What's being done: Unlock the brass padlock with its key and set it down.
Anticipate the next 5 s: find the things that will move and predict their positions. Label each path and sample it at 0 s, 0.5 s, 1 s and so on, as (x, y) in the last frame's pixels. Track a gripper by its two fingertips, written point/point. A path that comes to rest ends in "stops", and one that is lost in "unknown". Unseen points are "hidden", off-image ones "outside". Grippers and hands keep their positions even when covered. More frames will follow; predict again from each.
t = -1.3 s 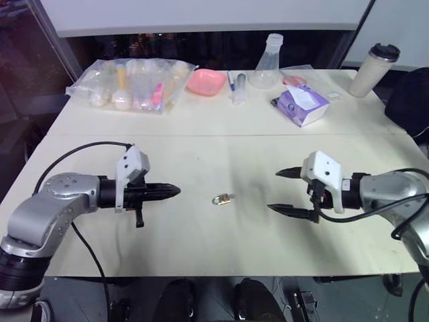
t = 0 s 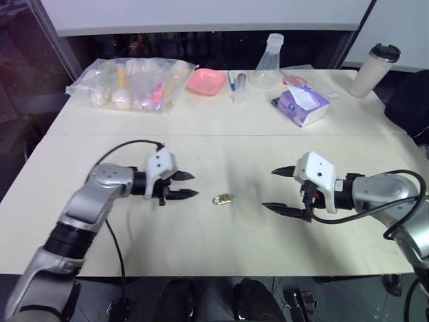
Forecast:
brass padlock: (222, 199) (224, 199) (225, 199) (202, 176) (197, 157) (205, 149) (210, 148) stops
small silver key: (232, 197) (234, 197) (235, 197) (213, 176) (209, 158) (217, 151) (221, 150) (224, 150) (227, 149) hidden hidden
left gripper: (199, 193)/(195, 177) (222, 203)/(215, 179) (236, 206)/(231, 187) (212, 183)/(210, 172) (207, 165)/(207, 155) (214, 158)/(215, 148) (219, 157)/(220, 147) (222, 156)/(222, 146) (225, 155)/(225, 146) (223, 155)/(223, 145) (222, 154)/(223, 143)
right gripper: (271, 172)/(261, 204) (274, 172)/(264, 203) (279, 172)/(265, 202) (262, 151)/(250, 183) (241, 132)/(233, 166) (224, 133)/(221, 156) (220, 140)/(219, 153) (222, 143)/(222, 151) (225, 147)/(225, 150) (220, 146)/(222, 156) (216, 144)/(219, 154)

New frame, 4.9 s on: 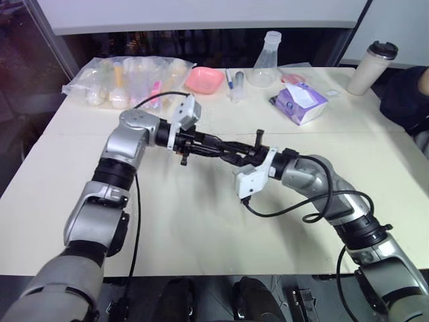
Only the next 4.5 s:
brass padlock: (213, 147) (210, 148) (210, 149) (212, 149) (213, 149) (213, 149) (213, 150) (215, 160) (216, 170) (217, 176)
left gripper: (223, 154)/(223, 143) (219, 154)/(221, 136) (208, 151)/(205, 127) (207, 138)/(204, 124) (210, 142)/(208, 137) (206, 149)/(205, 147) (198, 150)/(198, 148) (194, 149)/(194, 147) (190, 147)/(189, 145) (188, 146)/(188, 144)
right gripper: (217, 144)/(219, 156) (212, 145)/(214, 152) (214, 146)/(215, 152) (216, 145)/(217, 151) (217, 144)/(217, 151) (217, 144)/(217, 151) (217, 146)/(217, 154) (217, 152)/(219, 168) (218, 159)/(220, 182) (223, 164)/(225, 193)

